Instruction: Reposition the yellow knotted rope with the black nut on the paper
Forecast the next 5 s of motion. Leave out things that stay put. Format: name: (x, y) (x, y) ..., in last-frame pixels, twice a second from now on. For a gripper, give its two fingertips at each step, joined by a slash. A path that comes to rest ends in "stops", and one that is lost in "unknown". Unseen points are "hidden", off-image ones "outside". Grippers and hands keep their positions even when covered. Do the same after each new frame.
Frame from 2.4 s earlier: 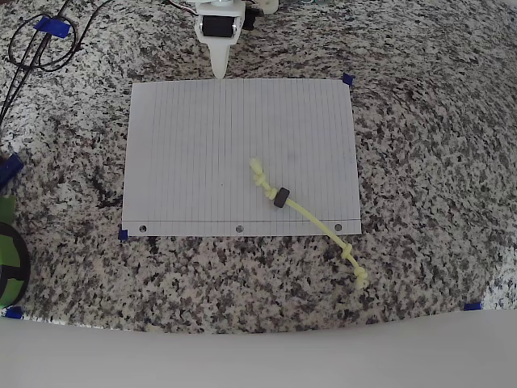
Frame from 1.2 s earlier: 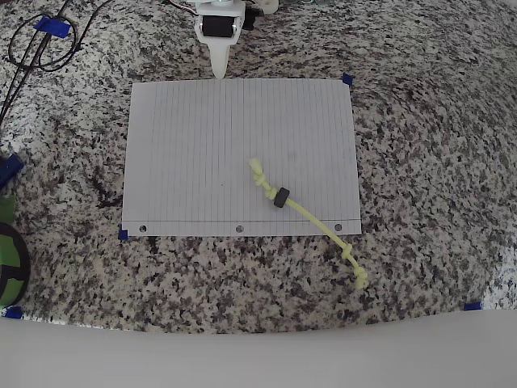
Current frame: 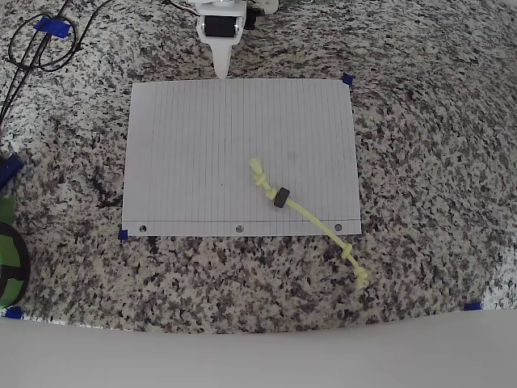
yellow knotted rope with black nut: (307, 217) (307, 217) (307, 217) (307, 217) (307, 217) (307, 217) (307, 217) (307, 217) (307, 217) (300, 228) (236, 211)
white gripper with green fingers: (222, 77)/(222, 78) (221, 82)/(221, 82) (220, 96)/(221, 95) (218, 150)/(225, 150) (238, 170)/(253, 166) (250, 180)/(271, 173) (246, 183)/(269, 174) (248, 185)/(269, 176) (252, 189)/(269, 181) (251, 190)/(264, 190) (219, 169)/(227, 172)

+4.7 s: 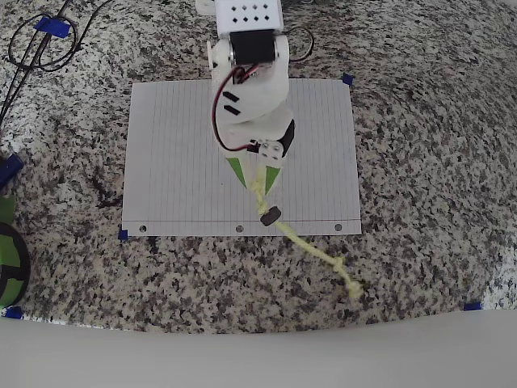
yellow knotted rope with black nut: (295, 235) (196, 195) (96, 111) (128, 98) (174, 124) (212, 135) (232, 130) (236, 132) (251, 130) (257, 138) (258, 140)
white gripper with green fingers: (250, 190)/(263, 196) (198, 155)/(204, 157) (102, 82)/(115, 83) (120, 77)/(131, 77) (208, 99)/(208, 99) (258, 99)/(271, 101) (278, 100)/(288, 100) (285, 102)/(288, 103) (306, 100)/(304, 103) (311, 100)/(306, 108) (281, 106)/(275, 118)

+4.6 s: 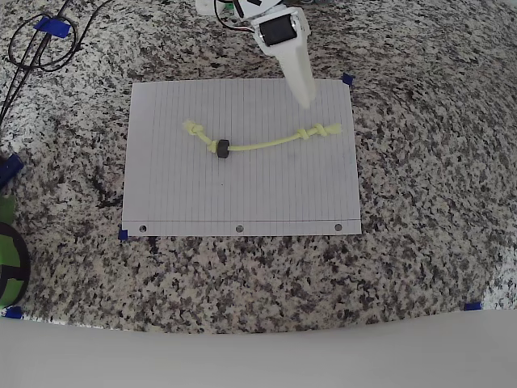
yellow knotted rope with black nut: (258, 140) (258, 140) (258, 140) (258, 140) (258, 140) (258, 140) (257, 143) (250, 146) (214, 143) (124, 111) (115, 103)
white gripper with green fingers: (312, 100)/(307, 108) (273, 108)/(267, 120) (234, 115)/(227, 132) (195, 123)/(187, 143) (198, 124)/(191, 144) (200, 125)/(194, 145) (198, 126)/(192, 141) (190, 131)/(184, 142) (161, 129)/(160, 136) (101, 79)/(113, 89) (89, 77)/(100, 86)

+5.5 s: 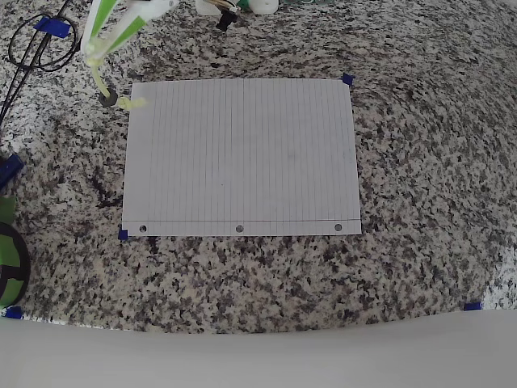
yellow knotted rope with black nut: (107, 84) (96, 106) (173, 126) (214, 120) (222, 117) (230, 115) (236, 124) stops
white gripper with green fingers: (83, 56)/(94, 62) (78, 89)/(86, 95) (219, 115)/(229, 112) (271, 106)/(279, 102) (282, 102)/(290, 98) (292, 99)/(300, 94) (293, 99)/(306, 90) (271, 104)/(278, 103) (239, 103)/(243, 103) (231, 96)/(233, 96) (228, 87)/(229, 88)

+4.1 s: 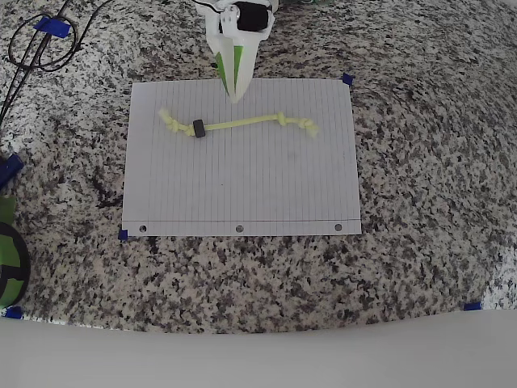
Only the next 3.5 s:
white gripper with green fingers: (233, 103)/(236, 103) (230, 94)/(232, 95) (227, 85)/(228, 86) (225, 78)/(225, 80) stops

